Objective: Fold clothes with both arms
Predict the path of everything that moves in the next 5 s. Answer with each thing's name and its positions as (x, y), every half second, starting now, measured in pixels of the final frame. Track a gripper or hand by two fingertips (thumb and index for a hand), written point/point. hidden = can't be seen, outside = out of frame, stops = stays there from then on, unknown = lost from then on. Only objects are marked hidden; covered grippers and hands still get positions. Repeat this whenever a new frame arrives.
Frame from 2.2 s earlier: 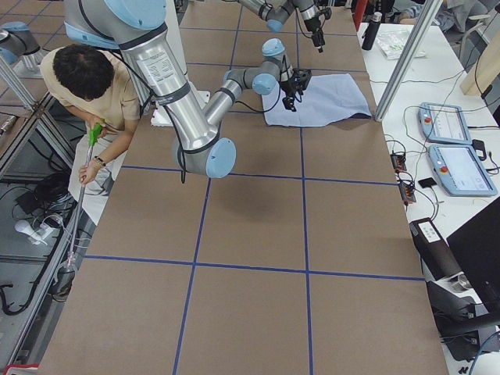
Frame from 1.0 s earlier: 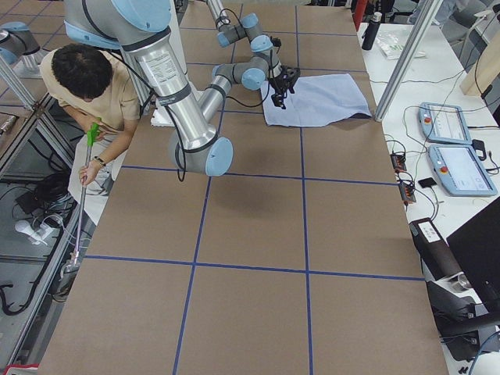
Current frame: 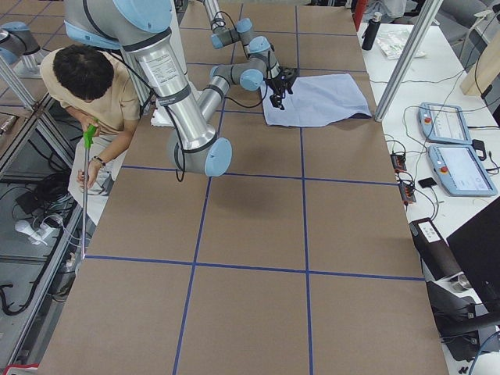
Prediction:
green-handled reacher tool: (85, 195) (89, 197) (92, 197) (93, 197) (91, 197) (91, 198) stops
hand on the left: (96, 128)/(89, 137) (92, 134)/(85, 142) (91, 138)/(84, 146) (91, 140)/(84, 148) (91, 142)/(83, 149) (91, 144)/(83, 152) stops
robot's right gripper: (290, 95)/(283, 109) (287, 96)/(278, 109) (279, 101)/(269, 112) (278, 107)/(270, 114) (276, 110)/(269, 117) (277, 112)/(269, 119) (278, 111)/(271, 117) (276, 111)/(274, 112) (275, 111)/(275, 111) (277, 110)/(274, 115) (280, 97)/(278, 109)

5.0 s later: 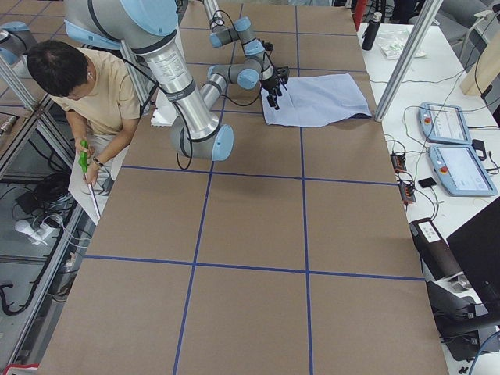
light blue shirt: (314, 101) (314, 101) (314, 101) (314, 101) (314, 101) (314, 101) (315, 101) (315, 101) (316, 100) (309, 99) (294, 100)
green-handled reacher tool: (95, 201) (87, 206) (79, 211) (73, 215) (72, 217) (71, 218) (69, 219) (67, 219) (68, 217) (70, 210) (70, 194)
hand on the left: (90, 148)/(82, 155) (94, 145)/(86, 153) (98, 143)/(89, 152) (101, 142)/(92, 150) (102, 143)/(93, 151) (104, 143)/(94, 151) (104, 143)/(95, 152) (105, 143)/(95, 152) (90, 151)/(84, 159) (80, 155)/(76, 163) (80, 151)/(75, 160)
hand on the right: (86, 178)/(89, 187) (85, 177)/(88, 185) (83, 175)/(86, 183) (82, 174)/(85, 182) (82, 174)/(85, 182) (82, 174)/(85, 183) (81, 174)/(85, 182) (81, 173)/(84, 181) (80, 172)/(83, 181) stops
robot's left gripper: (266, 84)/(267, 84) (266, 84)/(266, 84) (266, 84)/(266, 84) (266, 84)/(267, 84) (266, 84)/(267, 84) (266, 84)/(266, 84) (266, 84)/(266, 84) (266, 83)/(266, 84) (266, 83)/(266, 83) (265, 79)/(265, 79) (258, 68)/(258, 68)
robot's right gripper: (280, 97)/(278, 109) (284, 89)/(281, 103) (282, 97)/(281, 110) (278, 109)/(273, 119) (276, 111)/(272, 120) (275, 110)/(269, 119) (275, 111)/(269, 119) (274, 113)/(271, 117) (273, 112)/(272, 112) (272, 105)/(272, 106) (261, 96)/(261, 96)

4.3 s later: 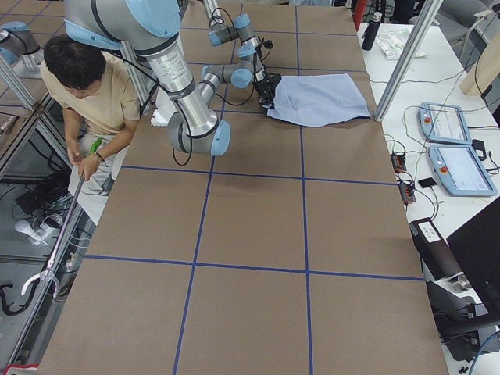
light blue shirt: (316, 99) (300, 100) (285, 100) (279, 103) (283, 106) (286, 105) stops
green-handled reacher tool: (70, 216) (70, 200) (70, 184) (73, 170) (75, 163) stops
hand on the left: (80, 157)/(76, 165) (80, 153)/(75, 161) (80, 148)/(75, 157) (82, 144)/(77, 153) (84, 140)/(79, 148) (83, 138)/(78, 145) stops
hand on the right: (80, 171)/(83, 180) (78, 172)/(80, 180) (77, 172)/(78, 180) (77, 171)/(75, 180) (77, 168)/(74, 177) (77, 164)/(74, 171) stops
robot's left gripper: (266, 82)/(266, 82) (261, 73)/(261, 73) (253, 58)/(253, 58) (246, 49)/(246, 49) (266, 60)/(266, 60) (288, 64)/(288, 64) (296, 73)/(296, 73) (300, 78)/(300, 78) (306, 69)/(307, 73) (305, 43)/(302, 50) (306, 16)/(299, 24)
robot's right gripper: (273, 108)/(273, 108) (267, 101)/(267, 102) (249, 87)/(249, 88) (246, 83)/(245, 83) (273, 88)/(272, 89) (293, 91)/(292, 92) (299, 96)/(298, 97) (301, 98)/(300, 99) (310, 87)/(307, 96) (317, 98)/(317, 112) (307, 140)/(314, 158)

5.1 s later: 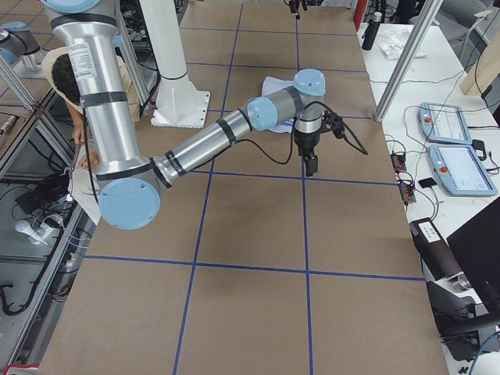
hand on the left: (82, 137)/(77, 144) (83, 136)/(78, 143) (84, 135)/(79, 142) (82, 136)/(77, 143) (81, 136)/(76, 143) (80, 136)/(75, 143) (79, 137)/(74, 144) (79, 138)/(74, 146) (78, 140)/(73, 148) (74, 142)/(69, 150) (71, 144)/(66, 152)
robot's left gripper: (305, 11)/(298, 19) (297, 3)/(292, 11) outside/(283, 1) outside/(274, 1) outside/(272, 1) outside/(272, 1) outside stops
robot's right gripper: (301, 157)/(308, 176) (265, 209)/(269, 234) (252, 223)/(253, 248) (253, 230)/(254, 256) stops

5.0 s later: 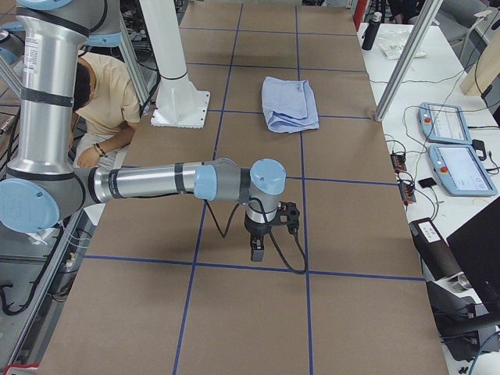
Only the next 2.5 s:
hand on the right: (79, 161)/(78, 169) (79, 162)/(79, 170) (81, 164)/(80, 172) (83, 164)/(81, 173) (77, 156)/(76, 165) (72, 148)/(72, 157)

